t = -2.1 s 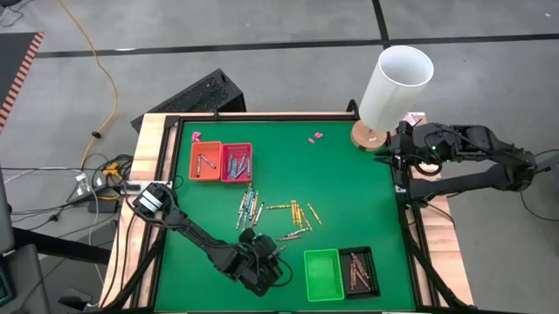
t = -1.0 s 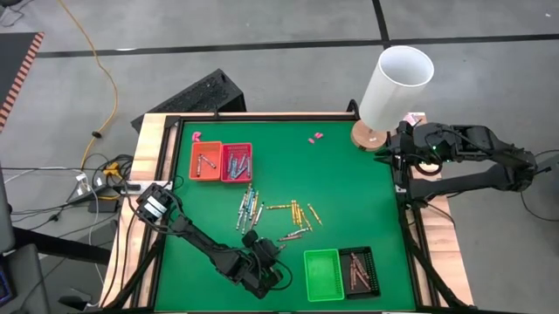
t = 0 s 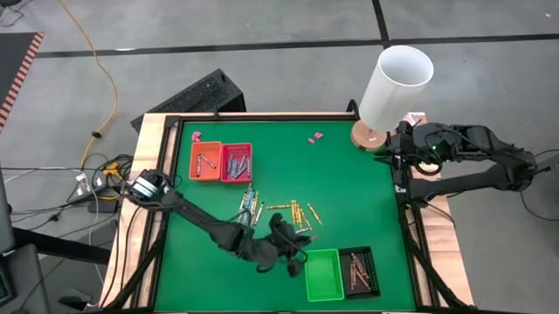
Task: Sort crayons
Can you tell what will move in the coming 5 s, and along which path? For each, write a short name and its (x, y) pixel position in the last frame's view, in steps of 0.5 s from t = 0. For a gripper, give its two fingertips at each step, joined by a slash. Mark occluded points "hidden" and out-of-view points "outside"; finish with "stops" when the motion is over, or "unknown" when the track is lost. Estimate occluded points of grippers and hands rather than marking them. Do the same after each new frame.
brown crayon: (310, 240) (331, 239) (357, 258) (362, 270) stops
robot's left gripper: (311, 240)/(311, 240) (328, 233)/(328, 233) (362, 260)/(362, 260) (364, 265)/(364, 265) (358, 276)/(358, 276) (361, 275)/(361, 275) (360, 276)/(359, 277) (356, 275)/(355, 276) (360, 270)/(357, 275) (360, 240)/(361, 248) (287, 195)/(291, 203)

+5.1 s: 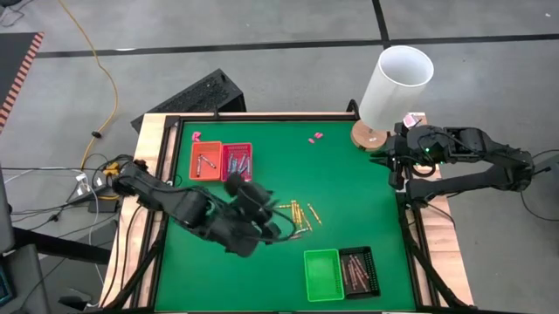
brown crayon: hidden hidden hidden hidden hidden (258, 219) (263, 214) (295, 216) (339, 239) (361, 267) (362, 276)
robot's left gripper: (275, 194)/(280, 200) (259, 219)/(264, 223) (254, 227)/(259, 231) (248, 225)/(253, 228) (249, 225)/(254, 228) (251, 226)/(252, 226) (264, 228)/(264, 228) (301, 227)/(301, 227) (333, 241)/(333, 241) (363, 270)/(363, 270) (353, 272)/(353, 272)

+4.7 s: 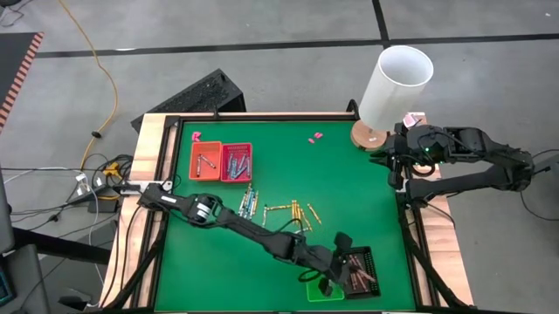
robot's left gripper: (358, 271)/(358, 271) (353, 271)/(353, 273) (357, 261)/(356, 266) (346, 239)/(346, 245) (286, 226)/(288, 232) (288, 248)/(290, 253) (286, 242)/(288, 247) (283, 240)/(285, 245) (286, 244)/(286, 250) (281, 235)/(281, 240) (279, 239)/(279, 241)

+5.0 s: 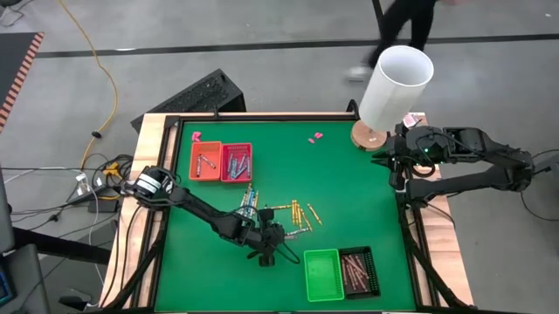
brown crayon: (288, 238) (297, 237) (305, 237) (327, 247) (352, 261) (366, 270) (364, 271) (361, 273) stops
robot's left gripper: (279, 239)/(279, 241) (282, 240)/(282, 240) (298, 239)/(298, 239) (321, 237)/(321, 237) (354, 260)/(354, 260) (358, 264)/(358, 264) (350, 273)/(350, 273) (355, 268)/(355, 268) (359, 268)/(359, 268) (362, 273)/(362, 273) (355, 274)/(354, 276)

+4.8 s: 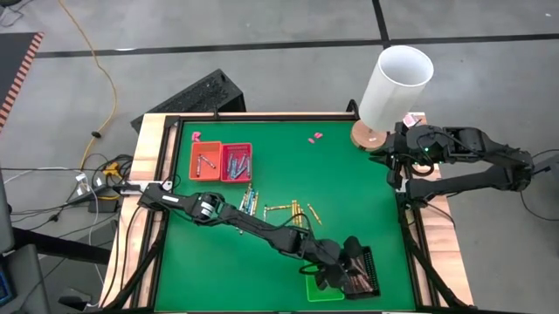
robot's left gripper: (359, 276)/(358, 276) (357, 270)/(354, 274) (369, 239)/(370, 245) (336, 230)/(340, 235) (322, 246)/(324, 254) (268, 208)/(271, 214) (244, 197)/(246, 199) (237, 197)/(238, 198) (237, 199)/(245, 202) (236, 193)/(244, 197) (238, 199)/(245, 202)

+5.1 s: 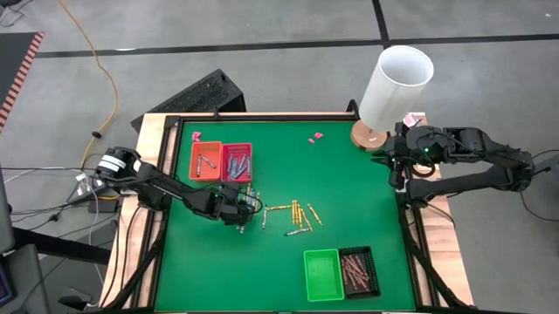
gray crayon: (243, 202) hidden hidden hidden hidden hidden (207, 166) stops
robot's left gripper: (238, 199)/(245, 203) (240, 203)/(241, 204) (250, 210)/(250, 210) (239, 191)/(239, 191) (211, 165)/(211, 165) (208, 163)/(208, 163) (207, 151)/(207, 151) (210, 159)/(210, 159) (208, 162)/(211, 162) (209, 161)/(215, 161) (237, 172)/(242, 173)

